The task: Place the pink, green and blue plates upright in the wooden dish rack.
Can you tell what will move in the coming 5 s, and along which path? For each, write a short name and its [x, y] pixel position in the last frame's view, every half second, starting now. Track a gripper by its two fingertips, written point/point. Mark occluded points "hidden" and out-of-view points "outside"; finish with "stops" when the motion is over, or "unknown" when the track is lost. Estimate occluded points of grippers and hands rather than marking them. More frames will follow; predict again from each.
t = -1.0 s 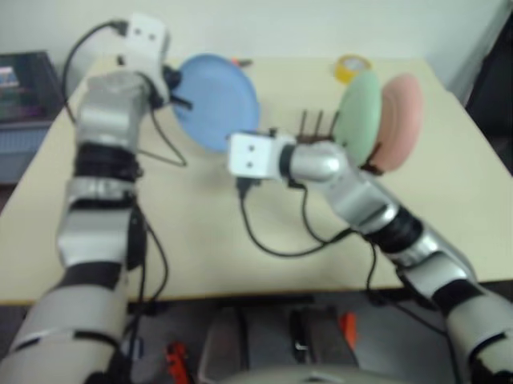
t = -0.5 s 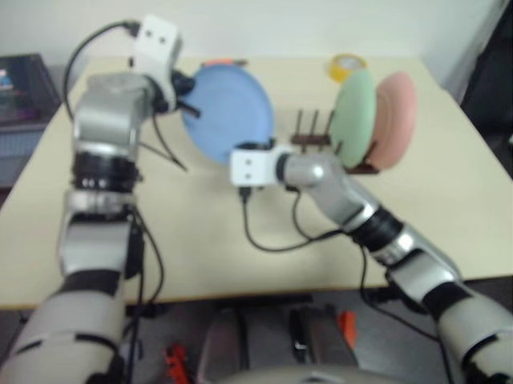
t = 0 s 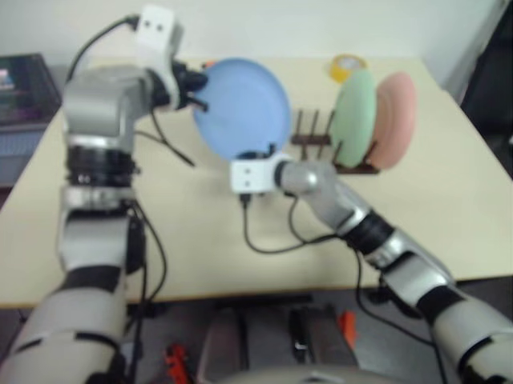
blue plate: [241, 110] [237, 99] [233, 87] [255, 73] [297, 72] [317, 77] [321, 85] [320, 99] [317, 119] [319, 119] [315, 118]
left gripper: [206, 77]/[208, 80] [169, 44]/[182, 54] [132, 12]/[157, 28] [139, 39]/[159, 58] [180, 101]/[193, 122] [197, 128]/[208, 149] [200, 129]/[210, 150] [201, 131]/[212, 151] [202, 132]/[213, 153] [183, 110]/[194, 133] [169, 98]/[180, 122]
right gripper: [241, 155]/[243, 159] [239, 144]/[241, 148] [237, 133]/[239, 136] [257, 106]/[260, 109] [296, 78]/[298, 81] [315, 72]/[316, 74] [320, 78]/[322, 80] [324, 78]/[326, 81] [326, 75]/[329, 78] outside outside

